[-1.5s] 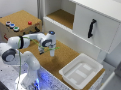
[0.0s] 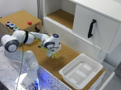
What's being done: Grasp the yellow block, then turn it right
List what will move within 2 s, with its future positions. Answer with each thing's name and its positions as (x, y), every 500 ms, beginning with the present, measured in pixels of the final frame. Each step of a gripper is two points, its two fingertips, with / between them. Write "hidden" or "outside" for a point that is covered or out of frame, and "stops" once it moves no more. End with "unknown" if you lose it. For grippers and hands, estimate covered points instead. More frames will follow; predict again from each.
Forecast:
gripper: (53, 55)/(55, 54) (55, 57)/(56, 55) (53, 56)/(57, 53) (52, 53)/(55, 49) (51, 49)/(50, 45)

